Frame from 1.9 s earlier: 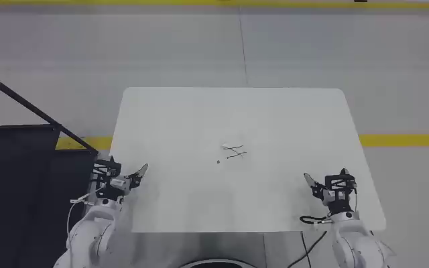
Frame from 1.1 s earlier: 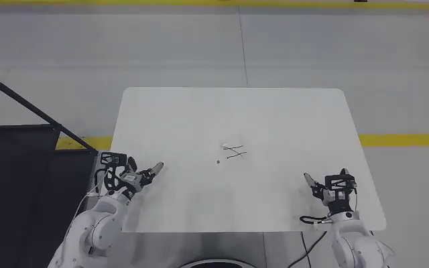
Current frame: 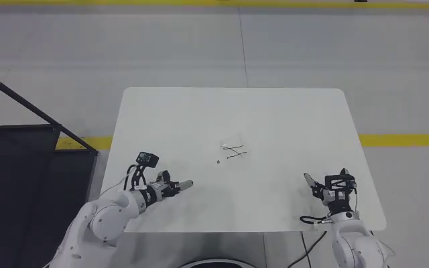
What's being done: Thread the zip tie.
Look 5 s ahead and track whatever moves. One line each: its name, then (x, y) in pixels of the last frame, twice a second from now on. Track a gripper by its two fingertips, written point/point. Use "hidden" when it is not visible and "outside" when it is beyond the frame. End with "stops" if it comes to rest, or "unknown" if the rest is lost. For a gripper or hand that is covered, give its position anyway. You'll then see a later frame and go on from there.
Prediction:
robot's left gripper: (166, 175)/(193, 183) (188, 172)/(214, 170) (202, 162)/(226, 155) (204, 161)/(227, 153) (214, 160)/(230, 151) (220, 159)/(231, 153) (222, 158)/(231, 153) (223, 157)/(229, 153) (223, 156)/(230, 152) (225, 155)/(230, 152) (228, 154)/(228, 154)

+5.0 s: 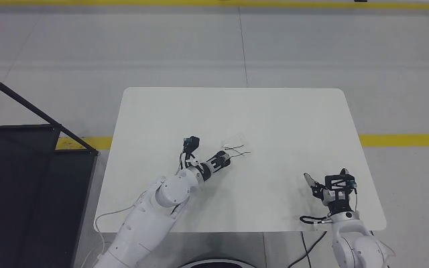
black zip tie: (240, 155) (239, 153) (236, 150) (231, 147) (232, 147) (233, 143) (234, 143) (236, 145) (247, 154) stops
robot's left gripper: (228, 154)/(228, 154) (227, 153)/(227, 153) (222, 150)/(222, 150) (217, 148)/(217, 148) (217, 148)/(217, 148) (219, 141)/(219, 141) (218, 141)/(218, 141) (223, 145)/(224, 145) (232, 150)/(232, 150) (233, 151)/(233, 151) (235, 153)/(235, 153)
robot's right gripper: (303, 174)/(345, 170) (303, 174)/(345, 170) (303, 174)/(345, 170) (303, 174)/(345, 170) (303, 174)/(345, 170) (295, 173)/(336, 163) (269, 181)/(303, 155) (260, 189)/(290, 157) (251, 185)/(283, 154) (252, 176)/(282, 150) (248, 167)/(263, 150)

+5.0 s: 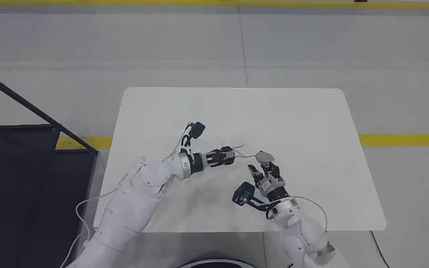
black zip tie: (248, 156) (248, 157) (249, 158) (249, 154) (258, 151) (257, 151) stops
robot's left gripper: (235, 153)/(235, 153) (235, 153)/(235, 153) (235, 154)/(235, 154) (233, 151)/(234, 150) (232, 147)/(238, 143) (236, 147)/(246, 147) (243, 145)/(250, 146) (246, 144)/(253, 146) (248, 145)/(254, 146) (251, 146)/(256, 148) (233, 147)/(245, 151)
robot's right gripper: (248, 167)/(263, 150) (252, 160)/(262, 148) (254, 155)/(256, 153) (257, 153)/(257, 153) (265, 150)/(265, 149) (261, 149)/(261, 149) (259, 152)/(259, 151) (259, 153)/(259, 153) (259, 154)/(259, 154) (260, 156)/(260, 155) (262, 152)/(263, 152)

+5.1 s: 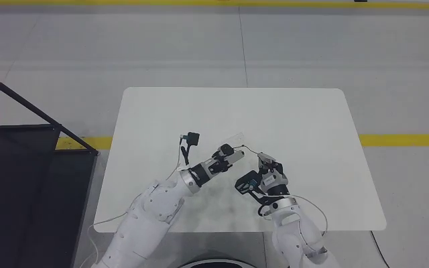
black zip tie: (255, 152) (253, 153) (253, 155) (252, 157) (252, 158) (252, 160) (230, 194) stops
robot's left gripper: (230, 148)/(242, 153) (230, 149)/(243, 154) (238, 146)/(249, 152) (246, 148)/(252, 151) (250, 149)/(250, 149) (247, 146)/(247, 147) (241, 145)/(241, 145) (236, 139)/(238, 141) (200, 139)/(216, 147) (194, 141)/(210, 148) (187, 141)/(200, 144)
robot's right gripper: (260, 152)/(260, 152) (259, 153)/(259, 152) (257, 155)/(257, 155) (259, 157)/(259, 157) (258, 158)/(258, 158) (251, 162)/(264, 153) (244, 179)/(278, 149) (240, 183)/(272, 150) (252, 204)/(265, 165) (247, 212)/(237, 175) (247, 210)/(223, 184)

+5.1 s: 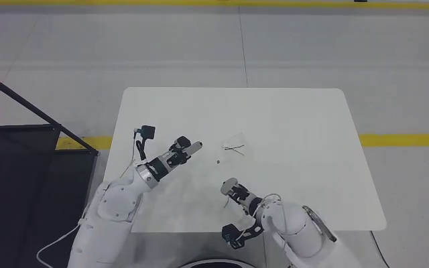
robot's left gripper: (187, 141)/(200, 144) (187, 141)/(200, 144) (187, 141)/(200, 144) (187, 141)/(200, 144) (187, 141)/(200, 144) (187, 141)/(200, 144) (187, 141)/(200, 144) (187, 141)/(200, 144) (187, 141)/(200, 144) (189, 142)/(202, 146) (198, 153)/(207, 162)
robot's right gripper: (246, 208)/(224, 181) (241, 199)/(215, 175) (243, 192)/(214, 170) (239, 192)/(219, 179) (236, 194)/(223, 185) (231, 195)/(221, 188) (232, 195)/(223, 189) (228, 191)/(227, 191) (226, 192)/(226, 192) (222, 191)/(222, 191) (231, 196)/(230, 196)

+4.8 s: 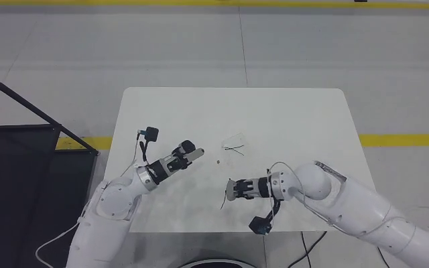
black zip tie: (225, 194) (231, 199) (235, 212) (231, 197) (231, 194) (231, 193) (231, 193) (231, 193) (230, 191) (225, 186) (226, 186)
robot's left gripper: (191, 145)/(202, 151) (198, 155)/(207, 164) (209, 156)/(214, 162) (218, 163)/(221, 168) (225, 169)/(227, 173) (230, 172)/(231, 173) (232, 172)/(233, 174) (233, 174)/(233, 174) (231, 171)/(231, 171) (225, 165)/(225, 165) (224, 167)/(224, 167)
robot's right gripper: (226, 191)/(226, 191) (231, 197)/(231, 197) (234, 209)/(234, 209) (230, 195)/(230, 195) (231, 193)/(231, 193) (231, 190)/(231, 190) (231, 191)/(231, 191) (230, 191)/(230, 190) (231, 192)/(231, 188) (246, 195)/(255, 179) (249, 195)/(263, 173)

